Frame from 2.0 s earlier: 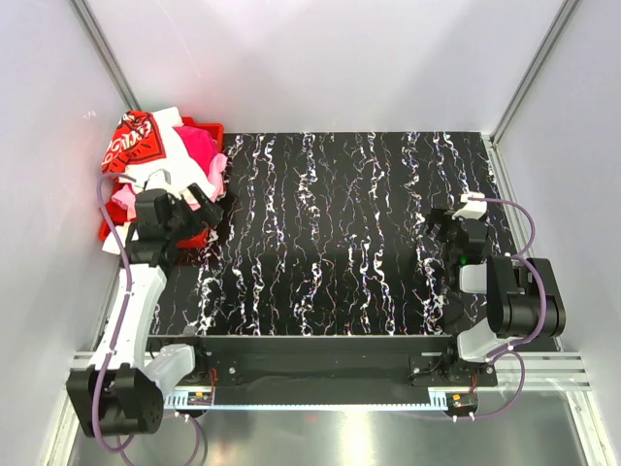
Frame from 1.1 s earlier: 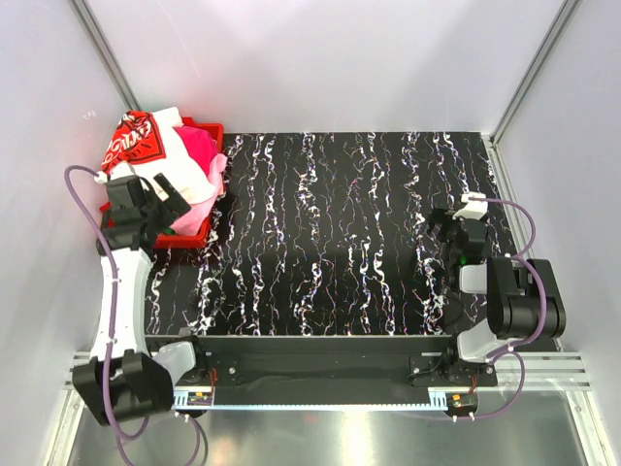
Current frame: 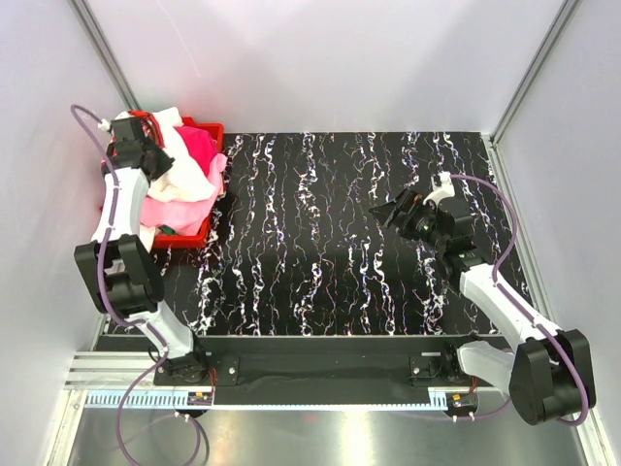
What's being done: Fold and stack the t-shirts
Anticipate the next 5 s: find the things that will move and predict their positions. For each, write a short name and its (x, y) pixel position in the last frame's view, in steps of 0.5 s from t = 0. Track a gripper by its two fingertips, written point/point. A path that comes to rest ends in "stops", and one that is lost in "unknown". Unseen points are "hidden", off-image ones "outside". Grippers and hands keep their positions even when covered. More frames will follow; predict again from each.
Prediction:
white Coca-Cola t-shirt: (161, 159) (232, 153) (226, 191) (226, 191) (226, 191) (229, 193) (319, 229) (347, 252) (348, 253) (351, 251) (361, 251)
robot's left gripper: (168, 165)/(169, 164) (256, 118)/(272, 114) (280, 216)/(313, 217) (219, 245)/(253, 243) (202, 256)/(237, 253) (196, 256)/(231, 251) (204, 247)/(235, 241) (240, 290)/(270, 283) (256, 300)/(280, 293) (294, 278)/(294, 278) (352, 224)/(381, 217)
robot's right gripper: (370, 210)/(391, 218) (432, 181)/(458, 195) (403, 230)/(427, 246) (335, 206)/(361, 220) (310, 213)/(335, 223) (325, 227)/(325, 227) (407, 238)/(440, 252) (414, 249)/(446, 264) (409, 252)/(439, 269) (406, 254)/(436, 271) (422, 232)/(454, 251)

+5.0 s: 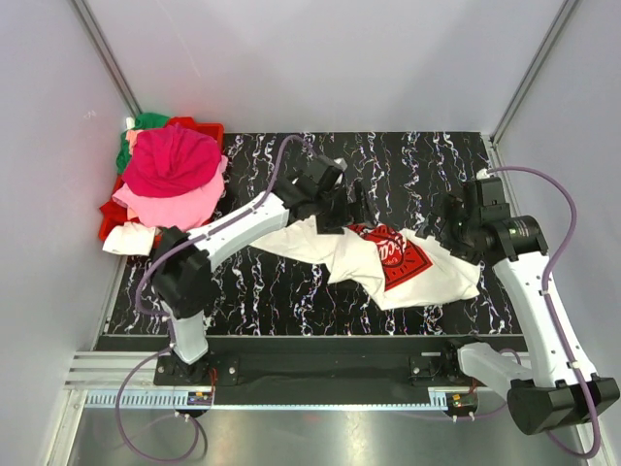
robot's left gripper: (344, 231)/(374, 223) (243, 231)/(269, 216) (214, 251)/(241, 237) (213, 253)/(240, 241) (213, 253)/(240, 241) (214, 252)/(241, 241) (214, 251)/(241, 240) (214, 251)/(241, 240) (213, 251)/(239, 240) (232, 258)/(256, 247) (242, 252)/(264, 241)
robot's right gripper: (419, 233)/(451, 251) (351, 240)/(385, 245) (317, 260)/(346, 257) (337, 268)/(345, 266) (366, 256)/(366, 256) (409, 270)/(445, 278) (342, 289)/(373, 290) (337, 280)/(363, 279) (361, 282)/(361, 282) (381, 264)/(381, 264) (397, 276)/(397, 276)

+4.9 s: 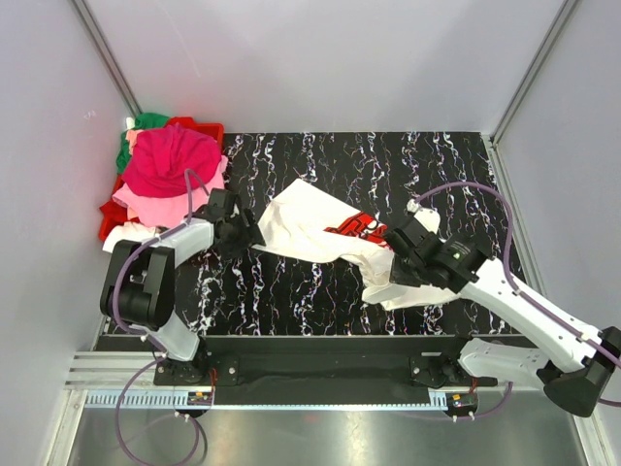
white Coca-Cola t-shirt: (362, 249) (364, 249) (367, 249) (350, 236) (354, 257) (345, 243) (337, 256) (337, 256) (337, 256) (345, 248) (349, 238)
robot's left gripper: (241, 254)/(264, 243) (260, 241)/(261, 240) (245, 194)/(245, 194) (120, 171)/(120, 171) (164, 121)/(164, 121) (228, 157)/(253, 139) (215, 193)/(243, 176) (233, 221)/(259, 206) (251, 200)/(275, 187) (256, 189)/(280, 176) (255, 183)/(278, 168)
robot's right gripper: (395, 276)/(395, 276) (399, 277)/(399, 277) (431, 236)/(431, 236) (602, 213)/(602, 213) (614, 113)/(614, 113) (411, 94)/(446, 91) (406, 153)/(440, 160) (389, 194)/(417, 202) (387, 182)/(413, 190) (398, 166)/(422, 177) (394, 151)/(416, 163)

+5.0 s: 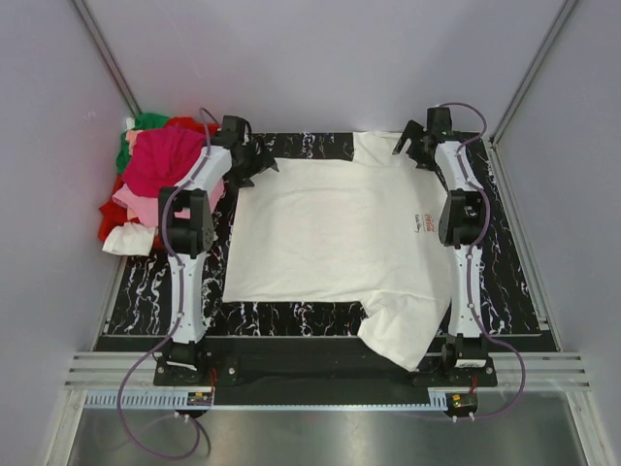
white Coca-Cola t-shirt: (349, 237) (349, 237) (349, 237) (349, 237) (349, 237) (348, 233) (346, 233) (344, 231) (344, 220) (345, 212) (345, 208)
robot's left gripper: (254, 183)/(277, 168) (222, 201)/(248, 187) (227, 266)/(254, 254) (223, 273)/(250, 262) (220, 274)/(247, 262) (223, 303)/(244, 288) (229, 292)/(235, 287) (233, 289)/(234, 289) (236, 259)/(237, 258) (235, 233)/(236, 233) (234, 238)/(234, 237)
robot's right gripper: (394, 153)/(417, 165) (427, 158)/(457, 176) (386, 325)/(417, 337) (383, 353)/(410, 361) (394, 356)/(394, 356) (402, 331)/(402, 331) (409, 328)/(409, 328) (406, 310)/(406, 310) (420, 256)/(420, 256) (428, 220)/(428, 220) (411, 201)/(411, 201)

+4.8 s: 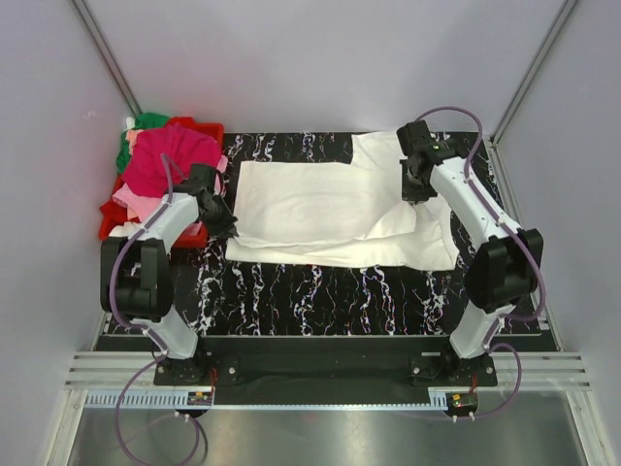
robot's left gripper: (235, 235)/(235, 234) (233, 237)/(236, 235) (210, 214)/(236, 199) (192, 245)/(223, 236) (192, 251)/(223, 243) (187, 255)/(219, 247) (186, 259)/(218, 252) stops
robot's right gripper: (415, 202)/(415, 202) (408, 198)/(412, 197) (400, 206)/(432, 208) (386, 227)/(396, 230) (376, 209)/(383, 211) (353, 190)/(372, 196) (374, 190)/(395, 196) (375, 193)/(379, 194) (371, 195)/(371, 195) (364, 191)/(388, 195) (384, 195)/(406, 199)

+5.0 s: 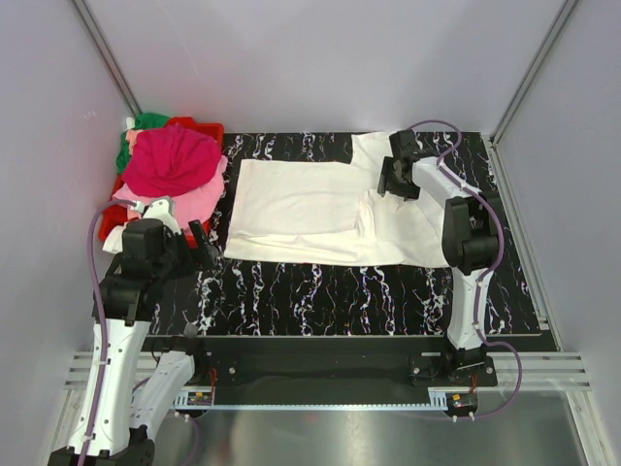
white Coca-Cola t-shirt: (345, 207) (345, 207) (345, 207) (345, 207) (345, 207) (345, 206) (345, 206) (345, 206) (347, 206) (357, 207) (356, 220)
robot's left gripper: (183, 258)/(215, 250) (183, 258)/(215, 250) (183, 258)/(215, 250) (183, 258)/(215, 250) (183, 258)/(215, 250) (185, 258)/(217, 250) (203, 257)/(231, 244) (228, 269)/(254, 254) (230, 265)/(253, 250) (255, 245)/(255, 245) (238, 294)/(252, 284)
robot's right gripper: (385, 195)/(405, 199) (396, 197)/(400, 198) (394, 196)/(402, 198) (392, 199)/(400, 200) (397, 196)/(397, 196) (389, 169)/(414, 168) (426, 190)/(456, 202) (426, 255)/(447, 278) (435, 261)/(439, 265) (460, 259)/(460, 259) (454, 272)/(471, 299)

